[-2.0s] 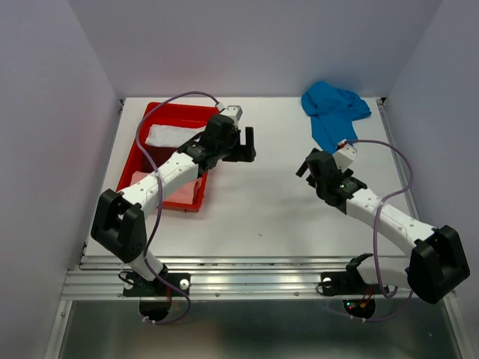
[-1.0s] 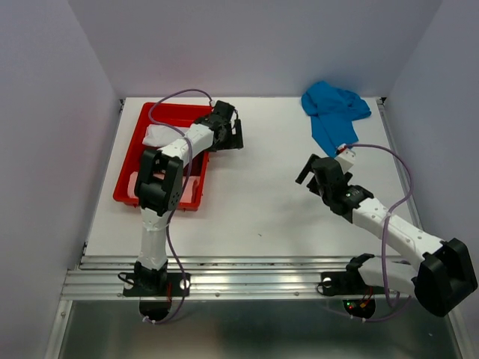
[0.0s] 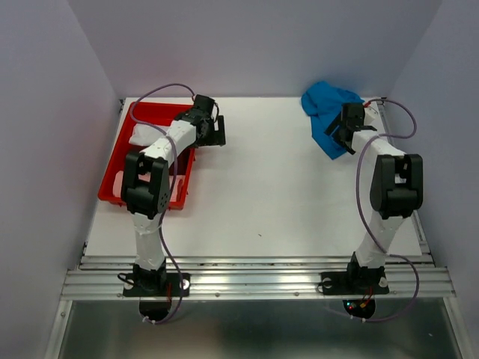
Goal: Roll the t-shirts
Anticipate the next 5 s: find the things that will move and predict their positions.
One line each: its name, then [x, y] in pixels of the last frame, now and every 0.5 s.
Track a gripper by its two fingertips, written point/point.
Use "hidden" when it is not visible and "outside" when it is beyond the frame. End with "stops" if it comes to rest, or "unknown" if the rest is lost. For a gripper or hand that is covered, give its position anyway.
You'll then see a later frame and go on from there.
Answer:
blue t-shirt: [332, 114] [331, 117] [318, 135] [298, 162] [298, 162] [299, 163] [308, 171] [308, 171] [308, 171] [302, 171] [296, 171]
robot's left gripper: [199, 146]/[220, 144] [202, 126]/[224, 125] [203, 124]/[225, 122] [221, 144]/[242, 143] [236, 189]/[256, 192] [231, 193]/[250, 194] [240, 190]/[258, 192] [247, 192]/[259, 192] [256, 182]/[256, 182] [259, 163]/[259, 163] [246, 149]/[246, 149]
robot's right gripper: [332, 134]/[348, 146] [331, 139]/[331, 139] [296, 171]/[296, 171] [274, 167]/[285, 169] [299, 148]/[312, 153] [304, 145]/[304, 145] [332, 177]/[346, 186] [329, 171]/[343, 180] [326, 167]/[345, 177] [283, 173]/[302, 179] [305, 167]/[325, 176]

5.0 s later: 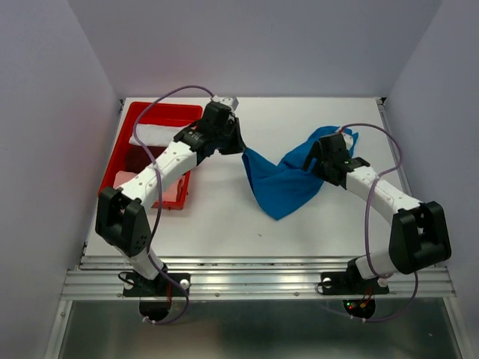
blue t-shirt: [296, 171] [296, 170] [292, 114] [293, 120] [301, 138] [294, 155] [294, 155] [294, 155] [293, 154] [289, 153] [286, 152]
robot's left gripper: [246, 149]/[246, 149] [245, 147]/[245, 147] [216, 91]/[216, 91] [197, 65]/[197, 65] [225, 71]/[225, 71] [226, 111]/[240, 108] [262, 169]/[279, 174] [273, 193]/[284, 197] [274, 187]/[274, 187] [233, 172]/[233, 172] [233, 166]/[233, 166]
robot's right gripper: [305, 167]/[325, 176] [317, 164]/[317, 164] [332, 94]/[332, 94] [344, 91]/[344, 91] [326, 112]/[333, 114] [315, 138]/[335, 142] [326, 177]/[348, 187] [334, 171]/[356, 185] [329, 176]/[350, 189] [316, 192]/[336, 205] [329, 198]/[331, 199]

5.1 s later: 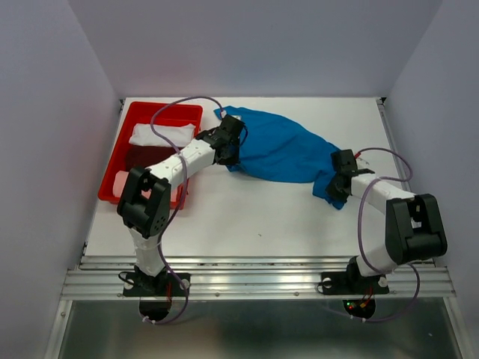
blue t-shirt: [285, 152] [310, 131] [297, 147] [289, 165] [289, 168] [289, 170] [289, 170] [289, 170] [289, 170] [288, 170] [279, 171]
red bin with rolled shirts: [151, 154] [151, 154] [151, 154] [151, 154] [150, 154] [147, 153] [138, 151] stops
robot's left gripper: [232, 162]/[232, 162] [238, 89]/[238, 89] [222, 143]/[222, 143] [211, 153]/[222, 153] [196, 164]/[205, 162] [190, 171]/[198, 170] [198, 169]/[207, 167] [205, 190]/[219, 182] [205, 191]/[217, 183] [216, 182]/[216, 182] [202, 164]/[202, 164]
robot's right gripper: [333, 196]/[333, 196] [388, 100]/[388, 100] [373, 171]/[373, 171] [359, 184]/[367, 193] [353, 181]/[362, 190] [350, 181]/[358, 190] [347, 183]/[356, 193] [346, 183]/[356, 193] [345, 183]/[355, 193] [345, 181]/[357, 195] [341, 198]/[353, 214]

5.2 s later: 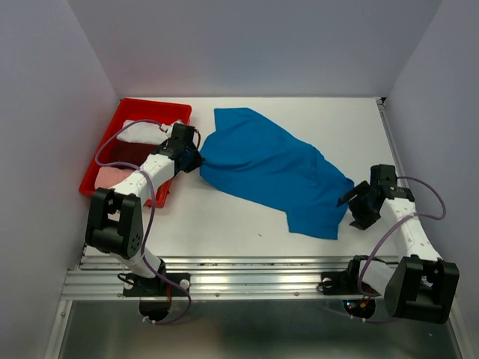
blue t-shirt: [275, 171] [275, 171] [275, 170] [276, 169] [291, 148] [306, 131] [320, 123] [331, 166] [301, 183] [291, 179] [288, 175]
robot's left gripper: [200, 164]/[200, 164] [203, 165]/[203, 165] [204, 165]/[204, 165] [204, 166]/[204, 166] [212, 120]/[212, 120] [211, 82]/[211, 82] [190, 61]/[190, 61] [199, 82]/[199, 82] [220, 134]/[220, 134] [209, 145]/[209, 145] [207, 135]/[207, 135]
robot's right gripper: [337, 207]/[349, 223] [322, 222]/[331, 240] [323, 213]/[327, 228] [329, 216]/[329, 216] [354, 150]/[354, 150] [408, 90]/[408, 90] outside outside [384, 90]/[384, 90] [341, 106]/[341, 106] [335, 96]/[335, 96]

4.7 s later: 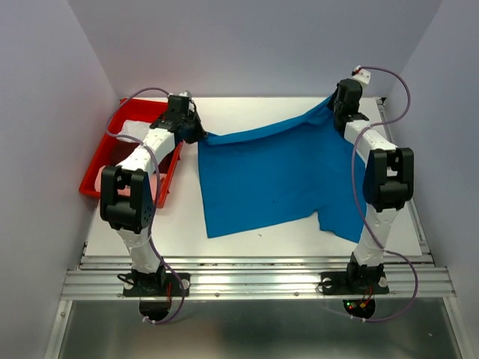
robot's left gripper: [206, 136]/[206, 136] [208, 139]/[208, 139] [208, 133]/[208, 133] [205, 136]/[205, 136] [202, 135]/[202, 135] [203, 141]/[203, 141] [204, 143]/[204, 143] [205, 151]/[205, 151] [207, 155]/[207, 155] [209, 167]/[209, 167] [208, 171]/[208, 171]
robot's right gripper: [337, 97]/[337, 97] [337, 101]/[337, 101] [332, 107]/[332, 107] [326, 102]/[326, 102] [323, 99]/[323, 99] [329, 110]/[329, 110] [334, 127]/[334, 127] [340, 138]/[340, 138] [344, 143]/[344, 143] stops

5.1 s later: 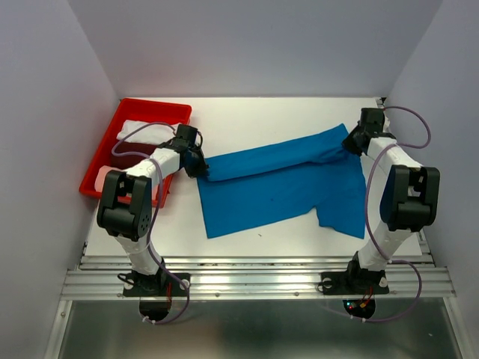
robot's left gripper: [207, 174]/[207, 174] [207, 174]/[207, 174] [206, 174]/[206, 174] [199, 180]/[211, 175] [211, 159]/[224, 155] [217, 173]/[228, 170] [200, 177]/[212, 174] [194, 186]/[204, 183] [200, 183]/[200, 183] [204, 182]/[204, 182] [194, 181]/[207, 176]
robot's right gripper: [346, 146]/[346, 146] [347, 149]/[347, 149] [346, 159]/[346, 159] [349, 168]/[360, 177] [340, 168]/[351, 176] [328, 177]/[337, 184] stops

